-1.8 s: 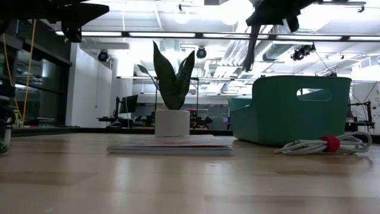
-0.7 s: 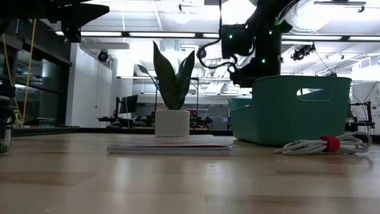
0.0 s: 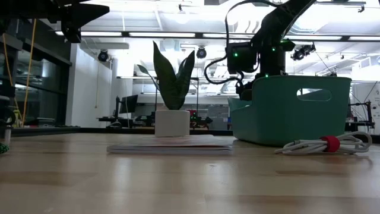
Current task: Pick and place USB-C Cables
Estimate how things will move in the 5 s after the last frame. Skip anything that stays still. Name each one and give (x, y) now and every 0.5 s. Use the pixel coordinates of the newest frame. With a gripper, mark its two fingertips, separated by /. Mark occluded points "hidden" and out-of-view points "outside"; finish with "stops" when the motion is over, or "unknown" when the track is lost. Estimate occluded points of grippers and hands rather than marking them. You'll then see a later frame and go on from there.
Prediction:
green braided cable: (2, 148) (2, 148) (2, 148) (2, 148) (2, 148) (2, 148) (2, 148) (2, 148) (2, 148) (2, 148) (3, 138)
robot's left gripper: (108, 7)/outside (108, 7)/outside (108, 7)/outside (108, 6)/outside (108, 6)/outside (108, 6)/outside (108, 5)/outside (112, 16)/(107, 3) outside outside outside
robot's right gripper: (270, 135)/(270, 135) (266, 135)/(268, 134) (265, 136)/(273, 134) (260, 104)/(268, 103) (260, 52)/(264, 61) outside outside/(251, 13) stops

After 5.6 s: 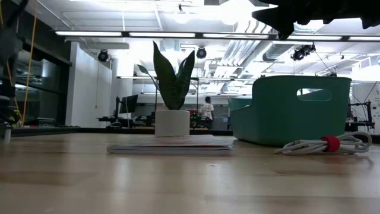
green braided cable: (5, 117) (130, 37) (164, 24) (164, 24) (164, 24) (164, 24) (165, 24) (166, 23) (168, 24) (169, 24) (193, 27)
robot's left gripper: outside (144, 36)/(144, 36) (172, 15)/(172, 15) (170, 11)/(170, 11) (170, 11)/(170, 11) (171, 11)/(171, 11) (171, 11)/(171, 11) (173, 11)/(173, 11) (175, 15)/(175, 15) (177, 15)/(177, 15) (175, 26)/(174, 19)
robot's right gripper: outside/(251, 14) outside/(251, 14) (258, 1)/(251, 16) (258, 0)/(251, 16) (258, 0)/(251, 16) (258, 0)/(251, 16) (249, 21)/(247, 35) (207, 5)/(206, 20) outside/(173, 13) outside/(170, 11) (177, 19)/(178, 19)

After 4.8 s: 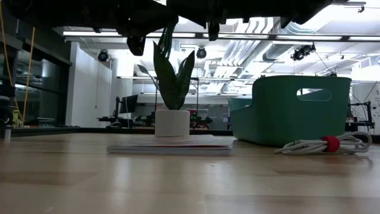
green braided cable: (169, 24) (221, 30) (252, 29) (259, 29) (260, 53) hidden hidden hidden hidden hidden hidden
robot's left gripper: (177, 17)/(177, 15) (161, 22)/(159, 8) (132, 21)/(129, 7) (132, 20)/(129, 6) (132, 20)/(129, 6) (132, 15)/(130, 1) (132, 16)/(130, 1) (132, 16)/(130, 1) (132, 17)/(130, 3) (132, 16)/(130, 1) (132, 11)/outside
robot's right gripper: (168, 7)/(168, 8) (210, 26)/(210, 27) (254, 12)/(254, 12) (254, 15)/(254, 15) (253, 43)/(253, 43) (264, 108)/(264, 108) (269, 129)/(270, 128) (263, 129)/(267, 128) (263, 93)/(268, 92) (256, 3)/(255, 17) outside

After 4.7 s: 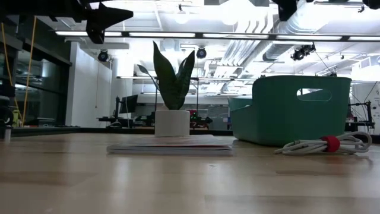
white cable with red strap: (324, 144) (324, 144) (324, 144) (324, 144) (324, 144) (324, 144) (324, 144) (323, 144) (321, 144) (316, 143) (315, 143)
robot's right gripper: outside outside (305, 27)/(295, 43) (332, 92)/(327, 94) (343, 104)/(339, 103) (341, 110)/(345, 109) (352, 141)/(354, 139) (330, 145)/(334, 146) (317, 124)/(321, 127) (322, 141)/(320, 138) (328, 147)/(319, 140)

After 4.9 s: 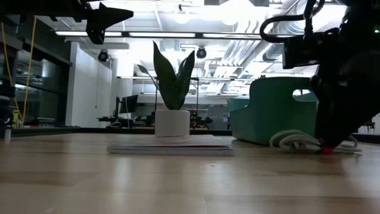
white cable with red strap: (315, 143) (317, 142) (317, 141) (324, 107) (323, 78) (271, 70) (179, 79) (173, 138) stops
robot's right gripper: (328, 146)/(319, 140) (327, 146)/(324, 142) (326, 144)/(326, 144) (323, 121)/(323, 121) (337, 64)/(337, 64) (264, 50)/(264, 50) outside outside (203, 15)/(202, 18) (185, 96)/(180, 98) (190, 132)/(185, 127)

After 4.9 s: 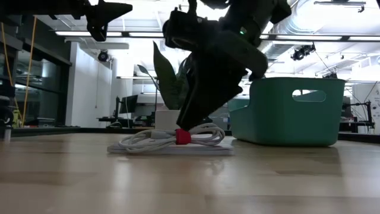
white cable with red strap: (173, 138) (177, 128) (182, 117) (206, 58) (224, 1) hidden (229, 1) (229, 2) hidden hidden hidden
robot's left gripper: (131, 6)/outside (131, 6)/outside (131, 6)/outside (131, 5)/outside (131, 3)/outside (138, 10)/outside (140, 8)/outside stops
robot's right gripper: (186, 126)/(182, 123) (197, 139)/(192, 134) (205, 136)/(204, 136) (234, 91)/(234, 91) outside outside outside (227, 20)/(227, 20) (259, 79)/(259, 79) (268, 121)/(268, 121) (268, 128)/(269, 128)

